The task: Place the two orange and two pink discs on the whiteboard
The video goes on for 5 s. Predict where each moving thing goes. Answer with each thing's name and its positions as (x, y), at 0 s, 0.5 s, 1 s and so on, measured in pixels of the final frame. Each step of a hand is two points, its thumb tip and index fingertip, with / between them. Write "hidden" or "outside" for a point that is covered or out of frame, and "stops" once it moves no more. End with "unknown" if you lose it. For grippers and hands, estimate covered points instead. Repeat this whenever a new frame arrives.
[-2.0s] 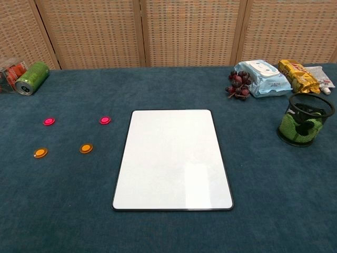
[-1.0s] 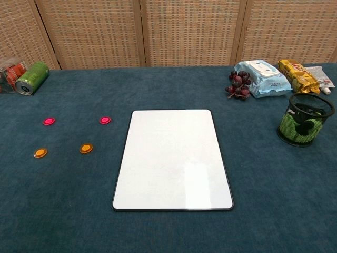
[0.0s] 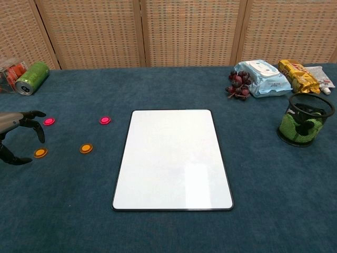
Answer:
orange disc: (41, 153) (41, 153) (41, 150) (51, 139) (96, 133) (152, 170) (167, 186) stops
five-fingered robot hand: (31, 160)/(43, 142) (34, 159)/(44, 144) (36, 156)/(43, 144) (47, 145)/(53, 133) (91, 139)/(98, 126) (146, 177)/(154, 163) (160, 184)/(185, 151) (116, 155)/(134, 130) (79, 150)/(94, 130) (73, 154)/(86, 138) (79, 156)/(91, 140)

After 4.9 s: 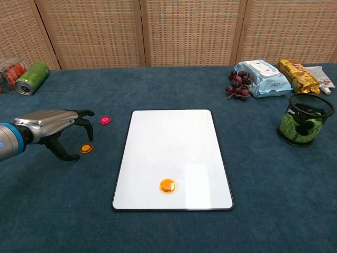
orange disc: (86, 148) (86, 148) (95, 149) (119, 162) (133, 181) (133, 185) stops
five-fingered robot hand: (79, 157)/(92, 140) (81, 155)/(90, 142) (91, 155)/(99, 142) (114, 169)/(123, 156) (128, 189)/(138, 175) (127, 191)/(146, 167) (111, 158)/(131, 133) (81, 123)/(95, 102) (94, 124)/(103, 111) (101, 125)/(109, 113) (103, 127)/(107, 116)

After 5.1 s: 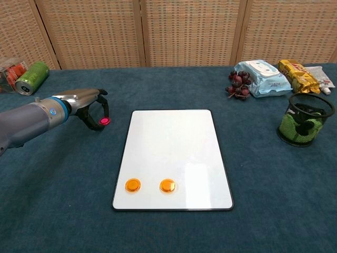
pink disc: (104, 121) (109, 119) (134, 118) (166, 142) (167, 150) (161, 154) stops
five-fingered robot hand: (103, 127)/(107, 116) (107, 125)/(111, 114) (133, 124)/(138, 113) (163, 148)/(170, 137) (164, 156)/(171, 145) (158, 159)/(166, 146) (139, 142)/(155, 119) (73, 124)/(86, 105) (39, 119)/(50, 104) (42, 127)/(51, 113) (46, 128)/(52, 116)

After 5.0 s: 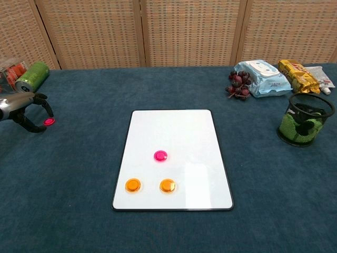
pink disc: (49, 121) (50, 122) (57, 113) (88, 119) (118, 143) (125, 154) (129, 153) stops
five-fingered robot hand: (46, 128)/(52, 116) (47, 128)/(51, 118) (55, 119)/(59, 109) (84, 124)/(91, 115) (113, 147)/(122, 137) (121, 159)/(128, 149) (125, 158)/(132, 148) (126, 157)/(133, 147) (127, 156)/(140, 138) (94, 137)/(113, 97) (45, 111)/(63, 54)

